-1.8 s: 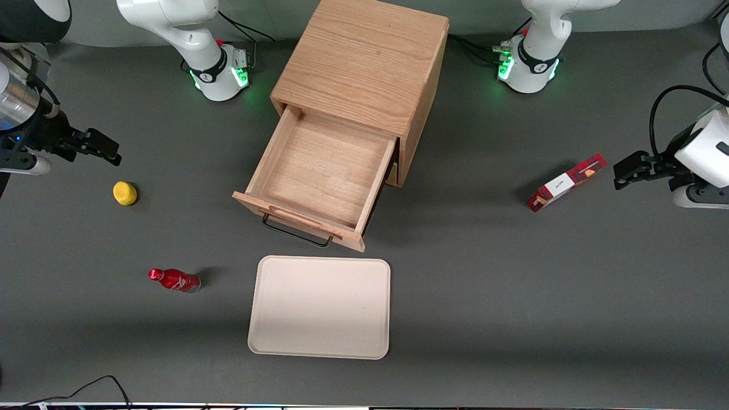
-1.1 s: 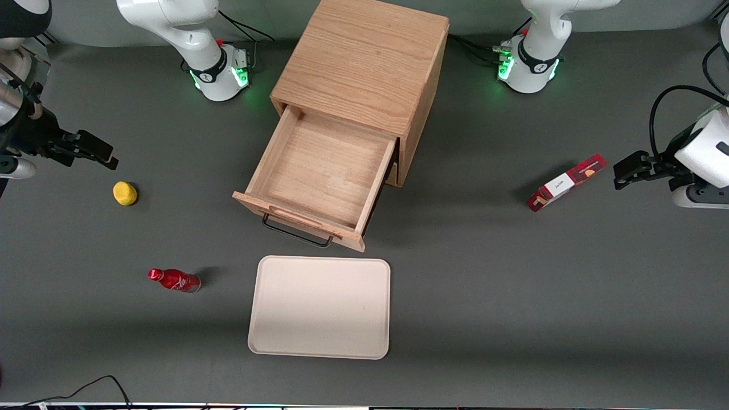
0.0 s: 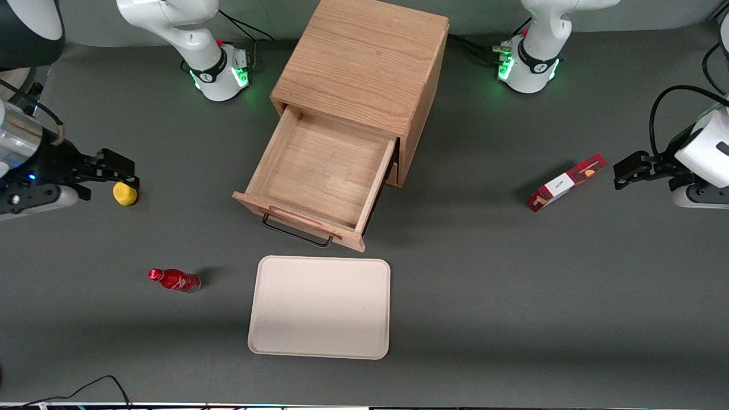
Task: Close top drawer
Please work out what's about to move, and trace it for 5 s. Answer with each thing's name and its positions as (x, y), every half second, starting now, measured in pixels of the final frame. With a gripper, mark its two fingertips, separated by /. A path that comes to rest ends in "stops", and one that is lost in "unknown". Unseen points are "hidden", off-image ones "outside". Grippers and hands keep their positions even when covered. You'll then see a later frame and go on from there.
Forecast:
wooden top drawer: (320, 175) (320, 175) (320, 175) (320, 175) (320, 175) (320, 175) (321, 173) (323, 169) (324, 166) (329, 154) (336, 139)
gripper: (93, 196)/(138, 185) (177, 235)/(217, 209) (246, 249)/(278, 217) (261, 264)/(283, 228) (272, 265)/(290, 230) (275, 264)/(293, 230) (276, 265)/(293, 232) (278, 262)/(295, 230) (284, 256)/(301, 223) (294, 239)/(310, 207) (300, 221)/(316, 189)

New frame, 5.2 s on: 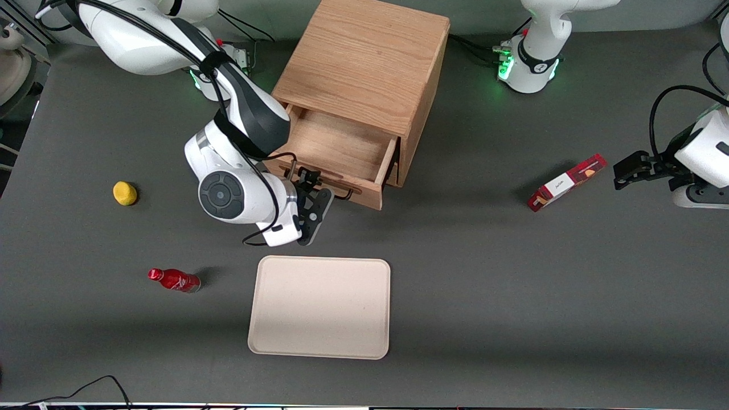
wooden top drawer: (338, 132) (342, 123) (347, 110) (353, 97) (357, 87) stops
gripper: (302, 216)/(317, 184) (305, 205)/(320, 174) (310, 192)/(325, 160) (316, 182)/(332, 151) (324, 173)/(340, 142) (326, 169)/(343, 139) (326, 168)/(344, 137) (308, 145)/(332, 112) (210, 90)/(254, 72) (111, 113)/(155, 120) (117, 151)/(155, 158)

